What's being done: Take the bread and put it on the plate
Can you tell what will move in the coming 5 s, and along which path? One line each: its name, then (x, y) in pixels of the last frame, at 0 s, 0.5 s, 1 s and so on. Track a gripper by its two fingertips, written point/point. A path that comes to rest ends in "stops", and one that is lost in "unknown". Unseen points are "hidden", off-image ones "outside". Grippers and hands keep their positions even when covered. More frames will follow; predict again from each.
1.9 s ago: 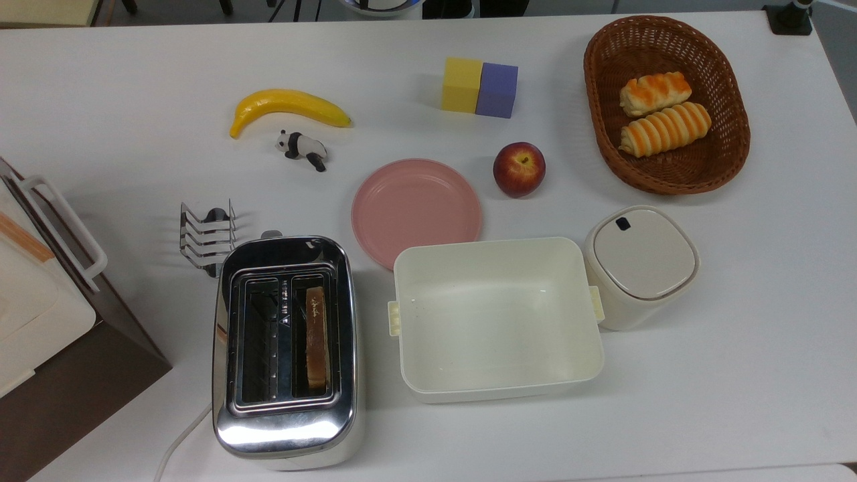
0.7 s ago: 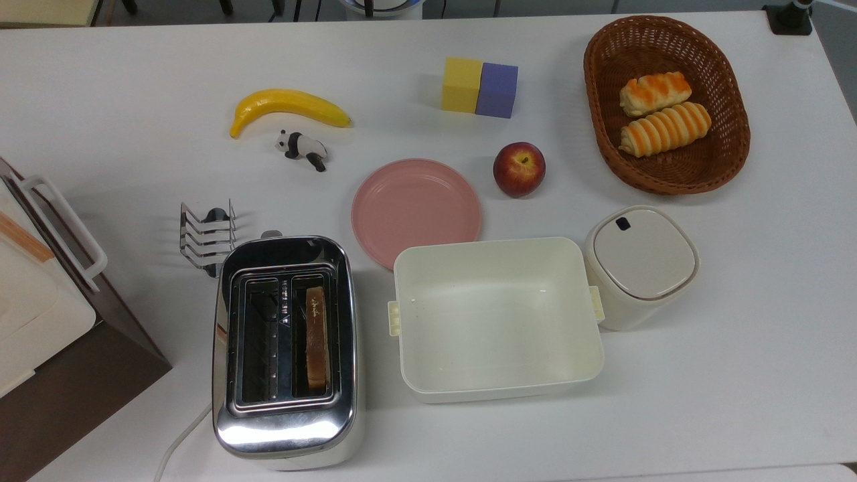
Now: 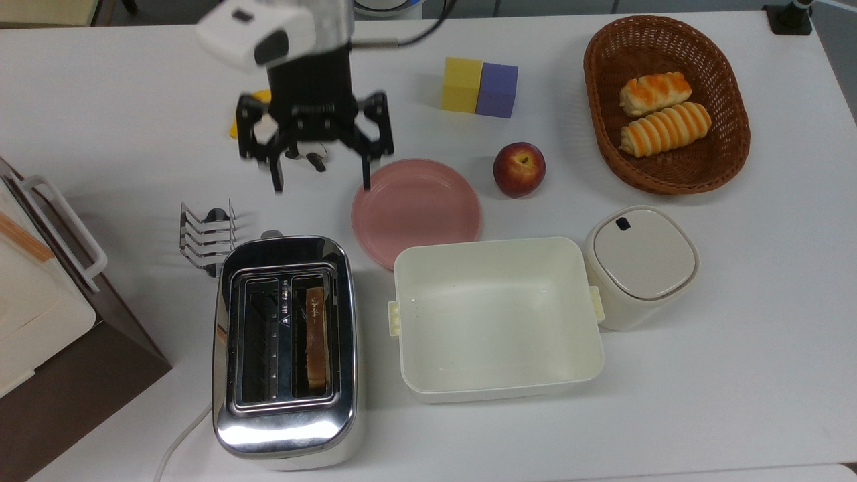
slice of bread: (317, 337) (317, 337) (317, 337) (316, 337) (308, 337) (305, 337) (294, 333) (292, 256) (317, 139) (347, 129) (356, 156)
gripper: (282, 187)/(363, 185) (277, 249)/(357, 246) (268, 279)/(349, 277) (265, 297)/(340, 295) (297, 306)/(309, 305) (296, 306)/(305, 305) (285, 297)/(292, 297) (278, 201)/(287, 201) (296, 65)/(305, 65) (341, 86)/(349, 85) (345, 130)/(352, 129)

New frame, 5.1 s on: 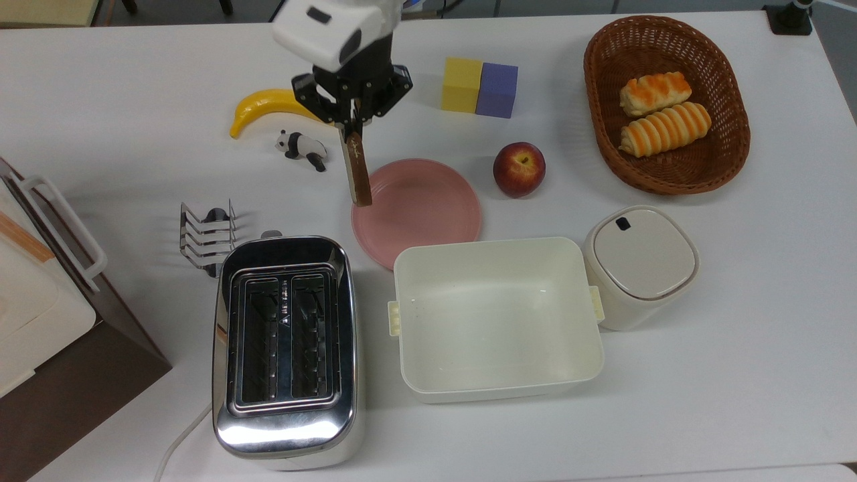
slice of bread: (356, 163) (368, 174) (368, 183) (363, 189) (366, 192) (376, 192) (373, 194) (380, 198) (424, 210) stops
gripper: (348, 138)/(355, 137) (365, 144)/(371, 143) (367, 166)/(373, 165) (364, 169)/(370, 168) (360, 171)/(366, 170) (380, 172)/(385, 171) (377, 176)/(383, 175) (361, 177)/(388, 175) (345, 174)/(407, 168) (356, 159)/(426, 158) (281, 65)/(359, 71)

